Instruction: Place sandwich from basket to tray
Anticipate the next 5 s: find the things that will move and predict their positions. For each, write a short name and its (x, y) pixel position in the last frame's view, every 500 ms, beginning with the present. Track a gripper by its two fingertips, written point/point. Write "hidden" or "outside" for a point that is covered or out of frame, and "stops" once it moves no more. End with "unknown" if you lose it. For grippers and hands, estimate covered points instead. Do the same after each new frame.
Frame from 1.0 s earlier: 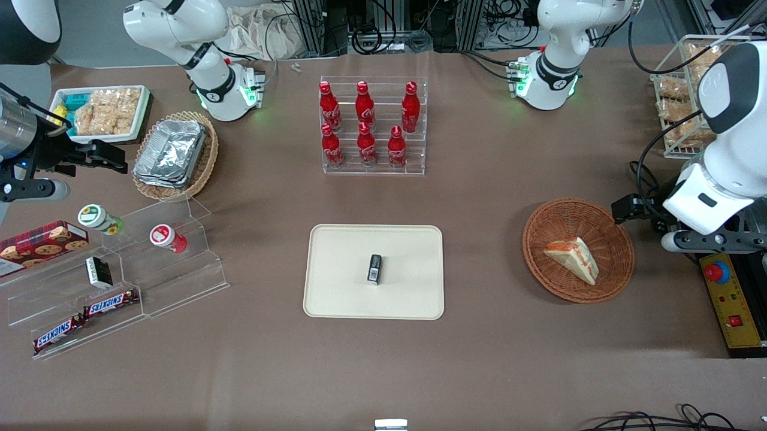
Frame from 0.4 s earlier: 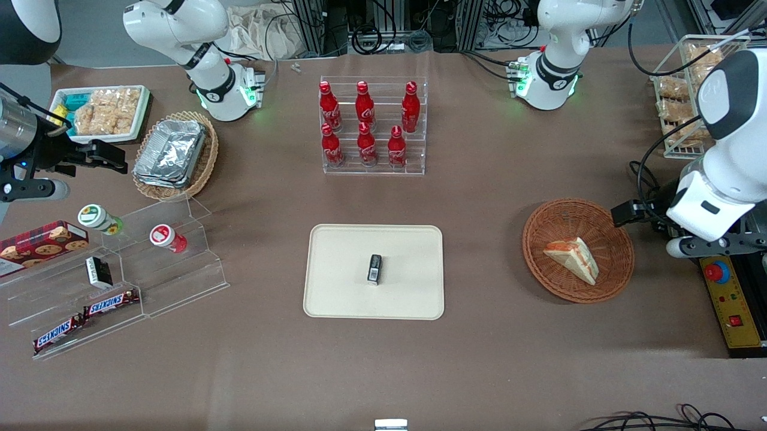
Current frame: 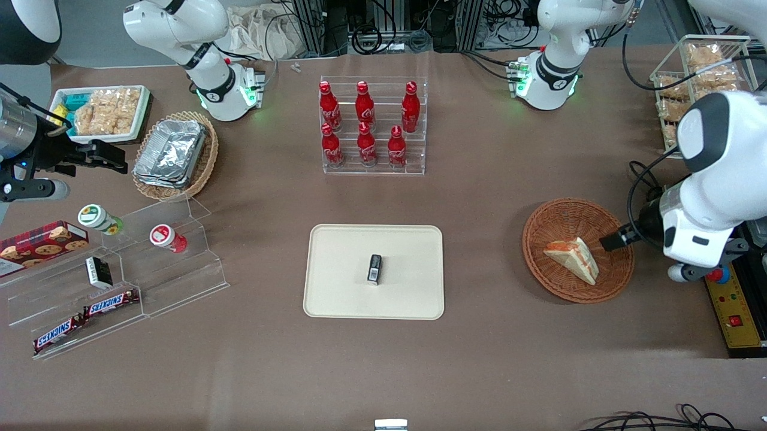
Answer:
wrapped triangular sandwich: (574, 259) (574, 259) (574, 259) (574, 259) (574, 259) (574, 259) (573, 261) (584, 270) (618, 265) (562, 259) (488, 264)
gripper: (607, 250)/(642, 232) (592, 275)/(611, 246) (583, 280)/(597, 249) (579, 276)/(593, 245) (572, 272)/(586, 243) (571, 272)/(584, 246) (574, 266)/(578, 256) (586, 273)/(588, 268) (626, 267)/(630, 261) (574, 258)/(579, 253) (482, 262)/(488, 259)

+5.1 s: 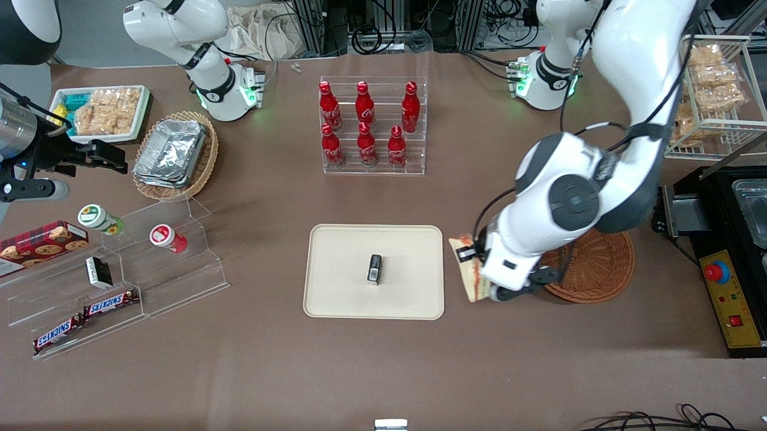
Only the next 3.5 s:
wrapped triangular sandwich: (472, 266) (421, 279) stops
gripper: (469, 260)/(475, 257) (417, 273)/(423, 272) (417, 274)/(426, 273) (421, 268)/(454, 263) (490, 267)/(530, 258) (569, 220)/(614, 215) (629, 206)/(676, 201) (635, 209)/(681, 203)

